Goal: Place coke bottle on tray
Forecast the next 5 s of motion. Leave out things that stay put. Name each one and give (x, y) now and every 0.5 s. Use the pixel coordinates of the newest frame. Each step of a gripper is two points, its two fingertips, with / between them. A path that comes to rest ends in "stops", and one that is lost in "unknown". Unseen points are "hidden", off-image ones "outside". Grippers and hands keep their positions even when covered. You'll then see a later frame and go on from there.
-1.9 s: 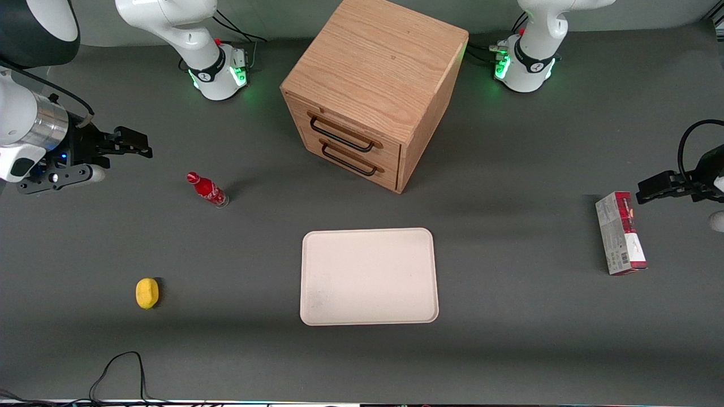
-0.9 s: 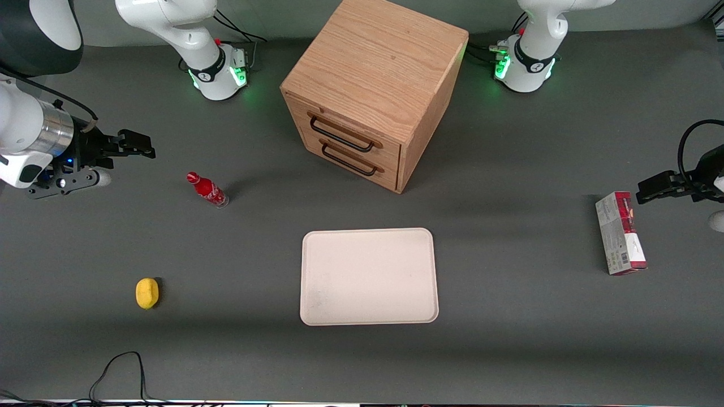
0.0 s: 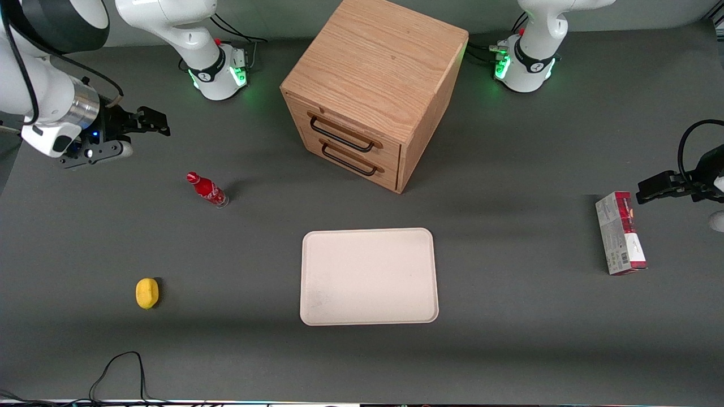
red coke bottle: (208, 190) (208, 190) (208, 190) (208, 190) (209, 190) (209, 190) (203, 194) (184, 205) (174, 220) (224, 242) (273, 268)
gripper: (131, 142)/(167, 133) (135, 146)/(170, 138) (159, 171)/(191, 164) (181, 176)/(211, 169) (182, 176)/(211, 169) (191, 175)/(202, 173) (190, 177)/(200, 175) (156, 182)/(167, 180) (148, 206)/(160, 205) (197, 227)/(209, 226) (257, 253)/(268, 253)

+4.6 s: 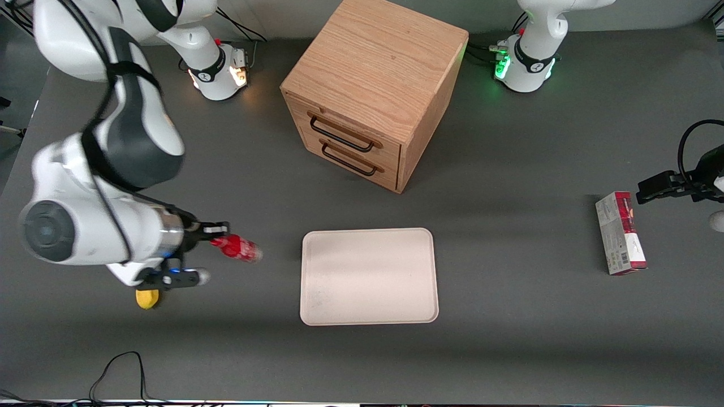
red coke bottle: (238, 248) (281, 273) (293, 281) (304, 290) stops
gripper: (217, 233)/(229, 232) (265, 257)/(277, 257) (287, 269)/(298, 271) (297, 273)/(307, 275) (290, 275)/(309, 279) (282, 274)/(315, 280) (270, 264)/(305, 270) (195, 236)/(233, 234) (122, 172)/(160, 165) (101, 165)/(139, 158) (98, 162)/(136, 155)

